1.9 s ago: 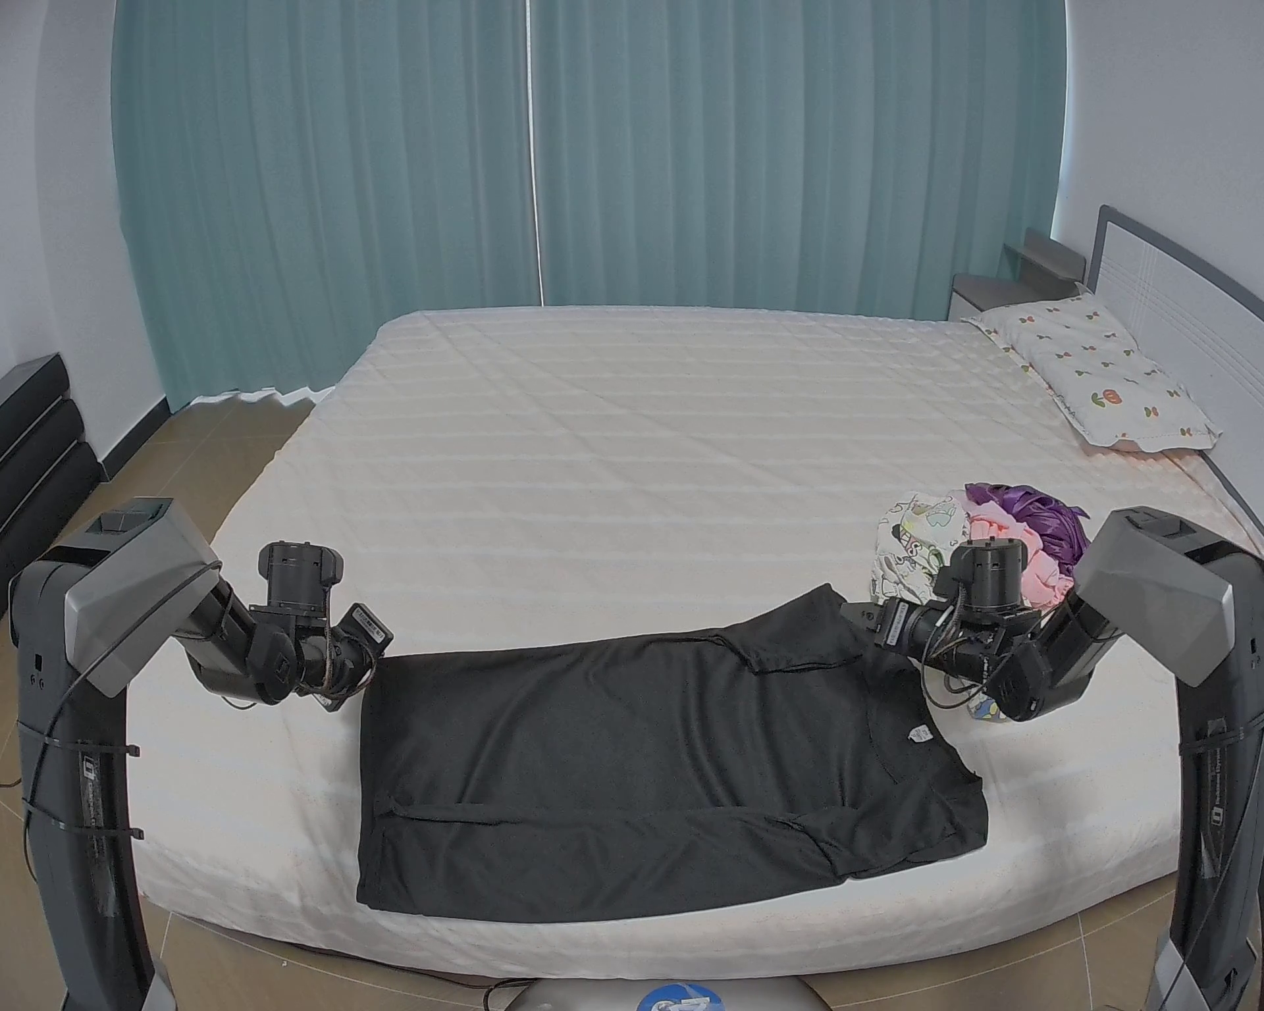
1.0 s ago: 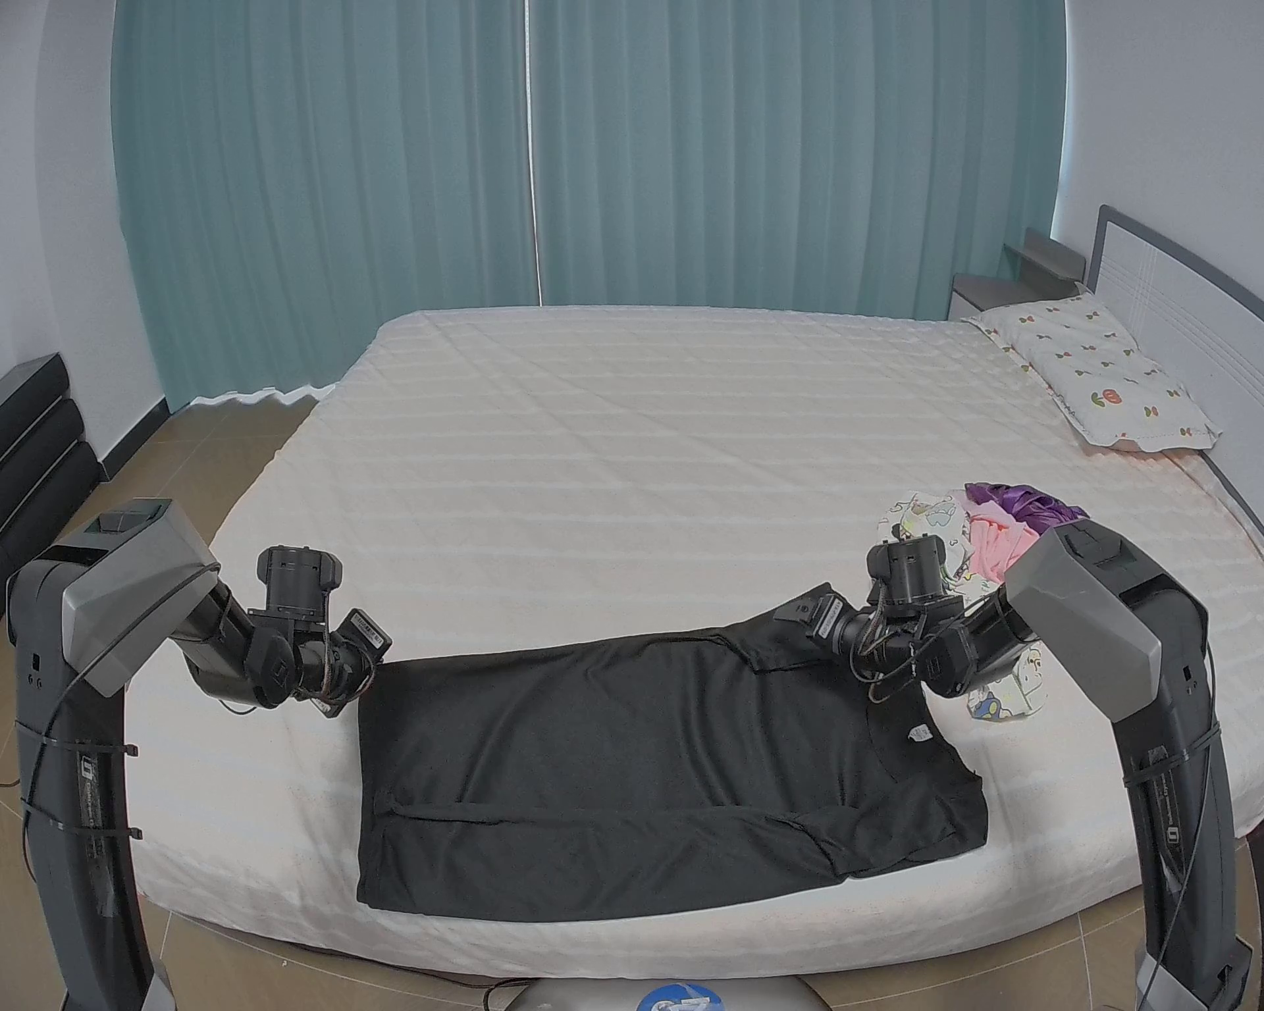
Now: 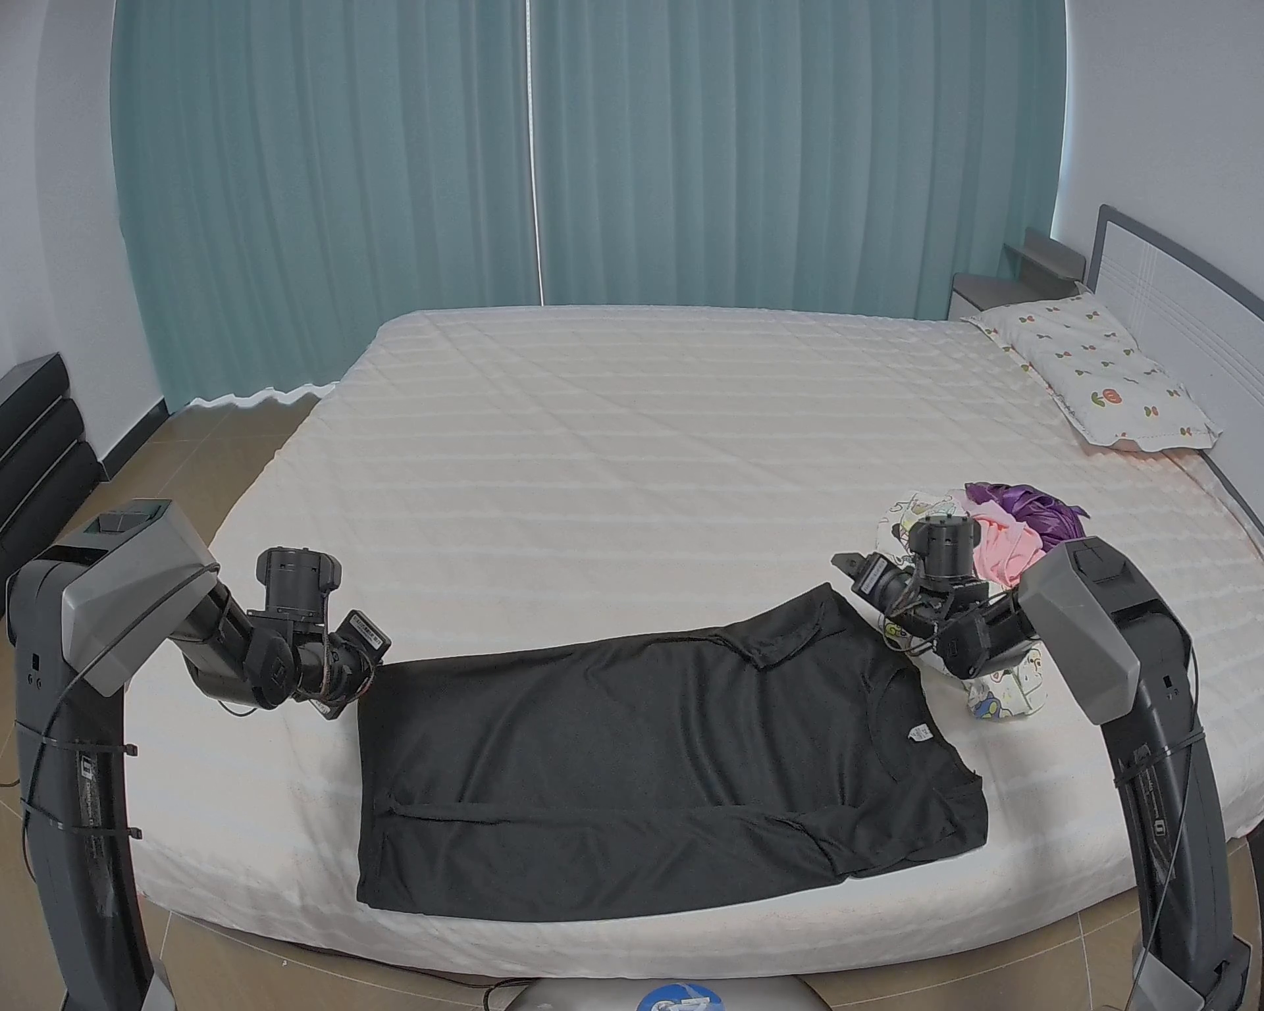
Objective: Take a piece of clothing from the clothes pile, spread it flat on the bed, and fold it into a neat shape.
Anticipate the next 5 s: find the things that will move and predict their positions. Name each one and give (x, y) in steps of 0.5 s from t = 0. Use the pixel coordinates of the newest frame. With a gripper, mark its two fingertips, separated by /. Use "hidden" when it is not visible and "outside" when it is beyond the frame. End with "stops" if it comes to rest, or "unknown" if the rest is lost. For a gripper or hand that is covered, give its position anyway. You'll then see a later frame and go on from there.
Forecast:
robot's left gripper: (377, 665)/(380, 662) (377, 667)/(380, 663) (377, 667)/(380, 663) (379, 667)/(381, 663) (379, 667)/(381, 663) (379, 666)/(381, 662) (379, 667)/(381, 663) (379, 668)/(381, 664) (379, 668)/(381, 664) (377, 665)/(380, 661) (349, 634)/(352, 630)
robot's right gripper: (840, 564)/(890, 602) (850, 586)/(901, 618) (826, 566)/(878, 596) (825, 597)/(879, 620) (838, 603)/(890, 628) (870, 613)/(874, 616) (877, 616)/(879, 617) (840, 599)/(889, 627) (858, 623)/(867, 629) (873, 615)/(875, 617) (889, 596)/(892, 598)

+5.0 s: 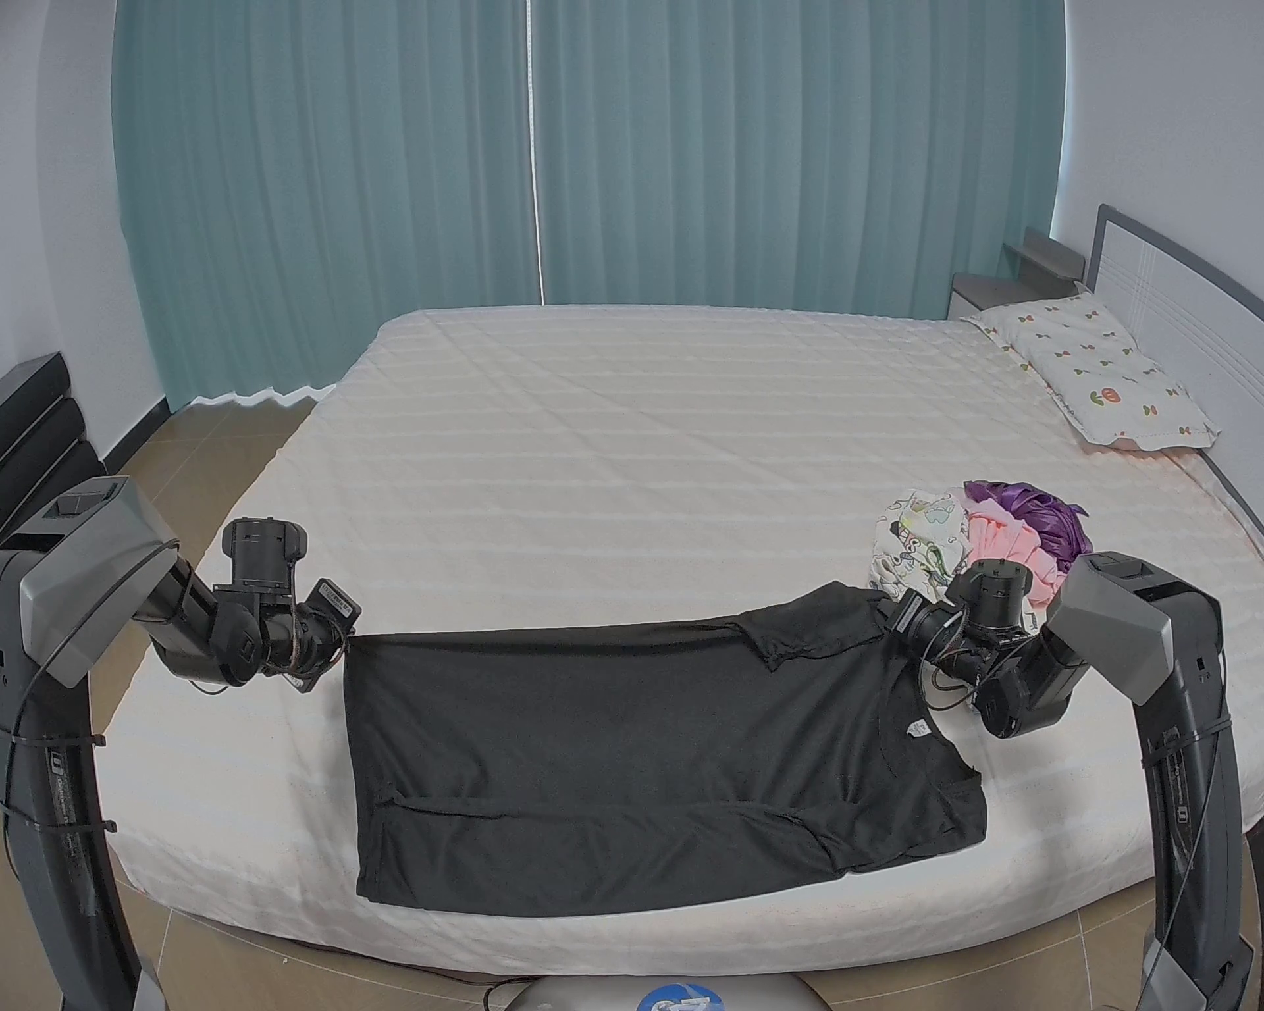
robot's left gripper: (349, 634)/(352, 630) (350, 652)/(353, 648) (346, 654)/(349, 650) (338, 651)/(341, 647) (348, 640)/(352, 637) (358, 648)/(362, 645) (353, 634)/(356, 631) (359, 642)/(363, 638) (360, 649)/(363, 646) (361, 651)/(364, 647) (371, 653)/(375, 649)
robot's right gripper: (889, 596)/(892, 598) (891, 604)/(894, 606) (900, 606)/(903, 608) (922, 599)/(924, 601) (910, 609)/(913, 610) (909, 613)/(911, 615) (909, 609)/(911, 611) (872, 610)/(916, 640) (843, 573)/(891, 611) (845, 579)/(898, 610) (833, 607)/(887, 633)

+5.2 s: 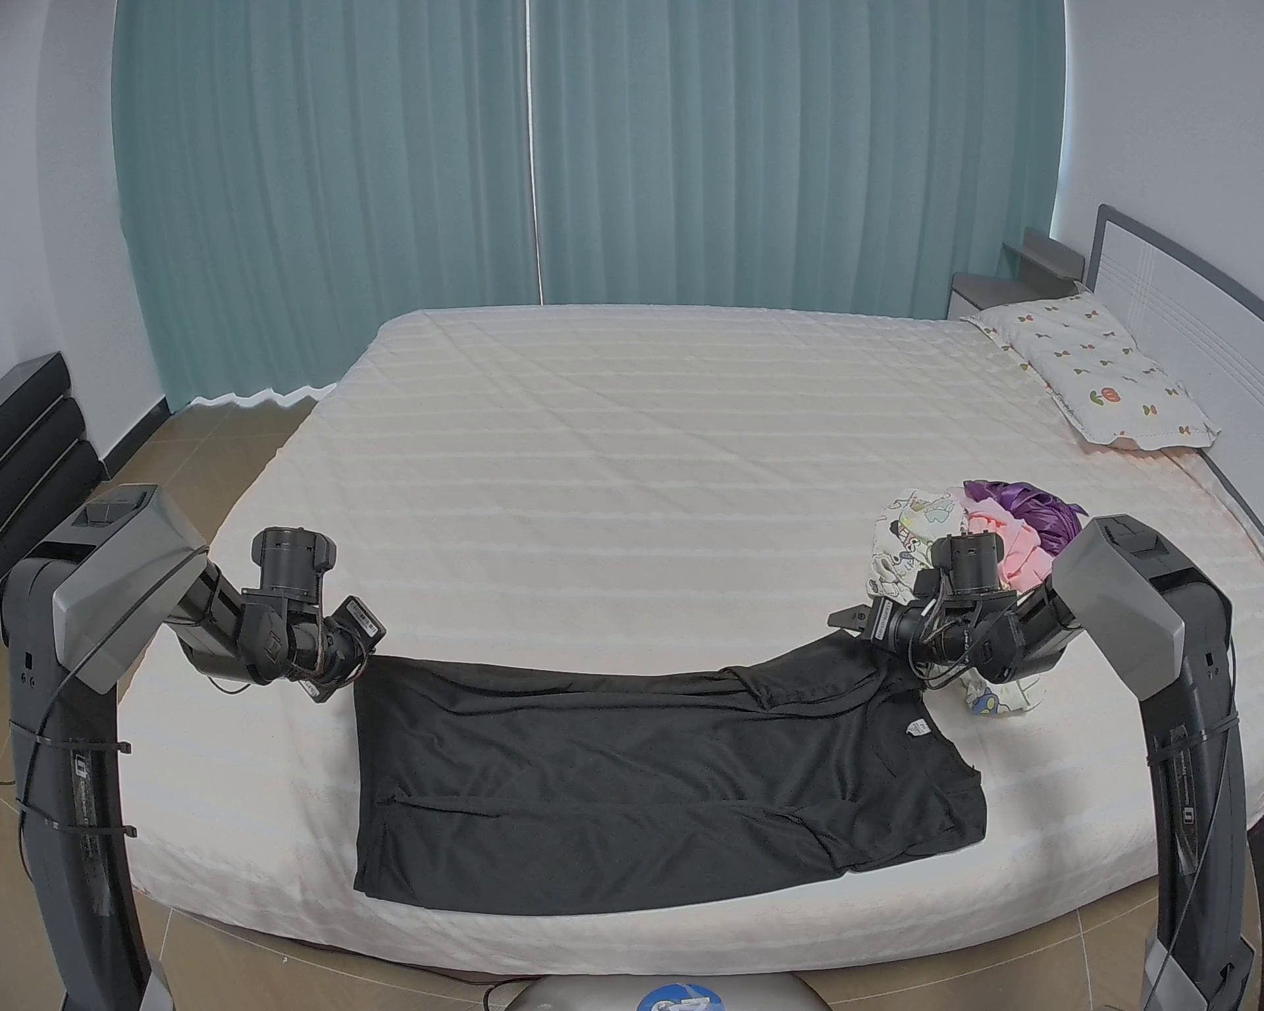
black T-shirt: (664, 780) (664, 776) (661, 753) (663, 750) (667, 770) (666, 795) stops
robot's left gripper: (371, 653)/(374, 649) (366, 644)/(369, 640) (349, 616)/(352, 612) (346, 622)/(349, 619) (340, 655)/(344, 652) (343, 734)/(347, 732) (334, 779)/(381, 757) (313, 751)/(366, 693) (346, 705)/(380, 628) (350, 714)/(407, 661) (372, 717)/(396, 698)
robot's right gripper: (840, 618)/(879, 636) (872, 606)/(875, 608) (891, 576)/(894, 578) (895, 572)/(898, 574) (911, 613)/(914, 614) (917, 706)/(921, 706) (902, 733)/(947, 734) (923, 668)/(970, 694) (861, 678)/(915, 710) (863, 662)/(918, 695) (867, 664)/(921, 698)

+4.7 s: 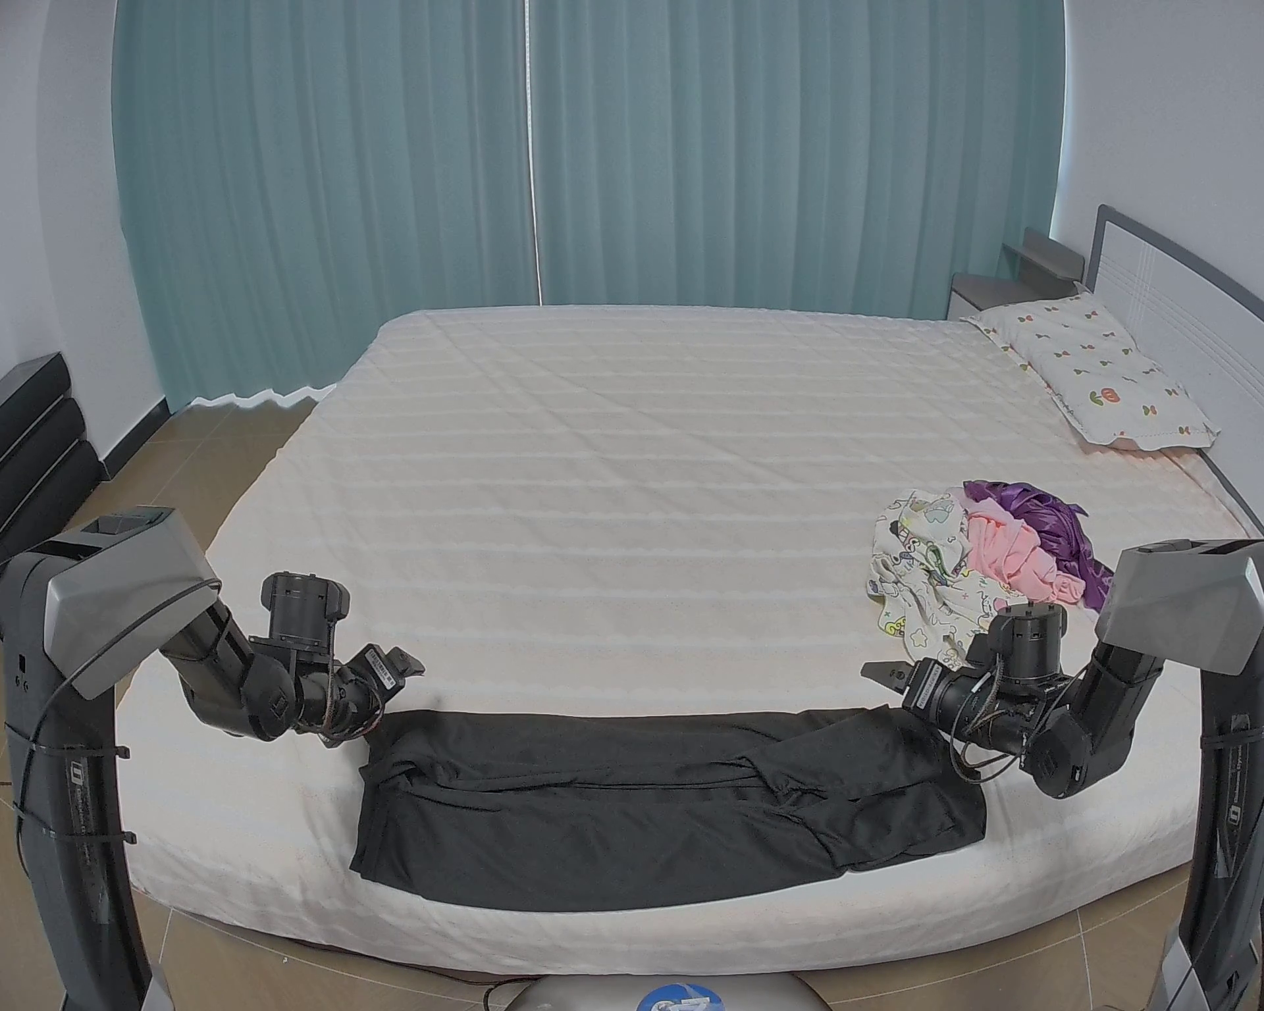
robot's left gripper: (362, 722)/(420, 671) (379, 713)/(383, 710) (369, 708)/(372, 705) (366, 711)/(369, 708) (366, 707)/(369, 704) (366, 703)/(370, 699) (343, 734)/(396, 679) (339, 727)/(381, 661) stops
robot's right gripper: (867, 664)/(921, 698) (869, 652)/(923, 685) (855, 652)/(912, 682) (855, 691)/(886, 706) (888, 670)/(891, 672) (891, 669)/(898, 674) (874, 651)/(924, 694) (862, 702)/(918, 753) (857, 718)/(911, 763) (893, 750)/(896, 752) (896, 731)/(899, 734)

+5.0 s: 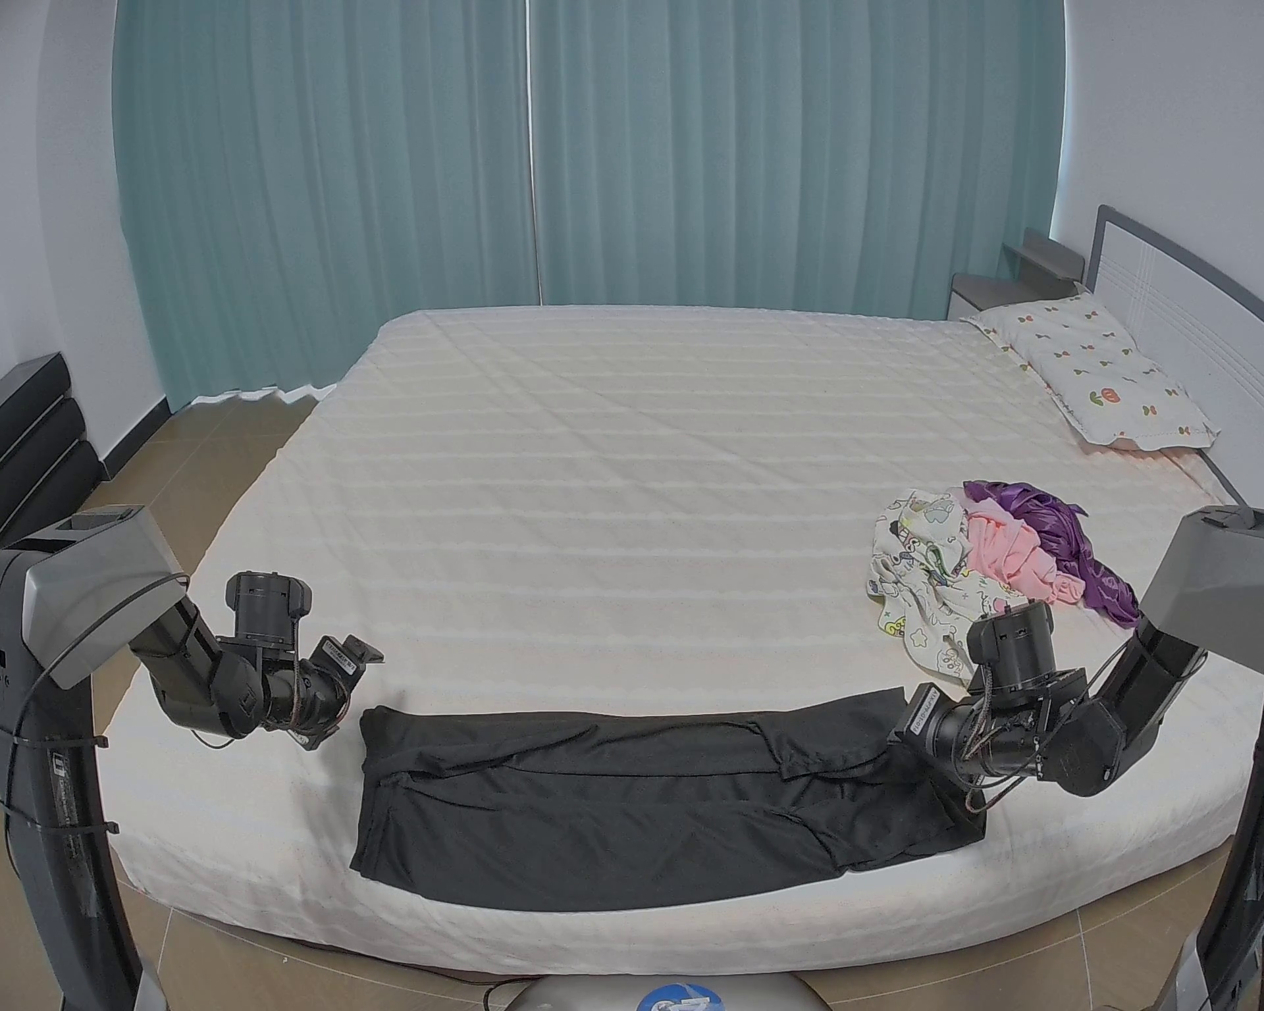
robot's left gripper: (337, 724)/(380, 658) (338, 724)/(380, 658) (337, 725)/(379, 659) (337, 725)/(379, 659) (337, 725)/(380, 660) (337, 727)/(380, 661) (329, 742)/(381, 683) (350, 741)/(407, 686) (349, 788)/(414, 739) (386, 761)/(391, 757) (373, 745)/(377, 742)
robot's right gripper: (896, 731)/(899, 734) (876, 642)/(878, 645) (855, 600)/(872, 624) (863, 635)/(915, 682) (862, 669)/(901, 693) (902, 680)/(905, 681) (924, 661)/(926, 663) (924, 675)/(926, 676) (925, 676)/(927, 678) (924, 676)/(926, 678) (928, 656)/(930, 657)

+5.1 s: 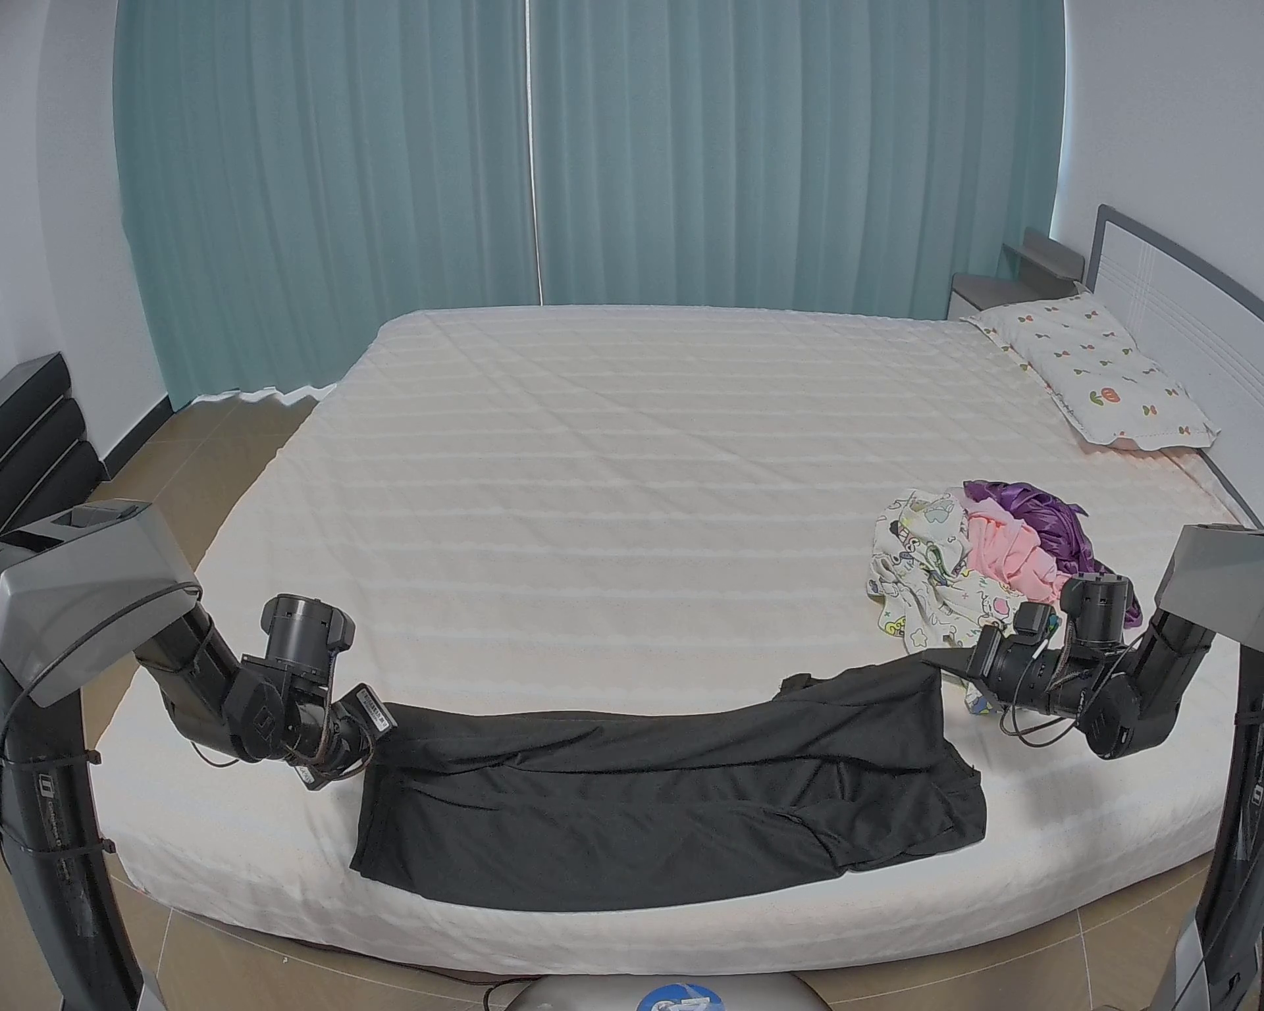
black T-shirt: (673, 794) (679, 785) (668, 798) (662, 802) (662, 802) (662, 802) (666, 797) (673, 790) (667, 765) (661, 756) (660, 749)
robot's left gripper: (371, 744)/(374, 742) (357, 734)/(361, 731) (349, 749)/(352, 747) (344, 760)/(348, 758) (344, 760)/(348, 757) (344, 760)/(348, 758) (355, 756)/(358, 754) (343, 733)/(347, 731) (348, 651)/(351, 647) (346, 635)/(349, 631) (337, 625)/(340, 622)
robot's right gripper: (929, 644)/(930, 646) (929, 614)/(930, 616) (926, 701)/(928, 703) (910, 740)/(942, 755) (897, 729)/(946, 773) (861, 734)/(905, 765) (891, 710)/(894, 712) (893, 636)/(896, 639) (888, 590)/(891, 594) (908, 593)/(911, 596) (906, 561)/(908, 564)

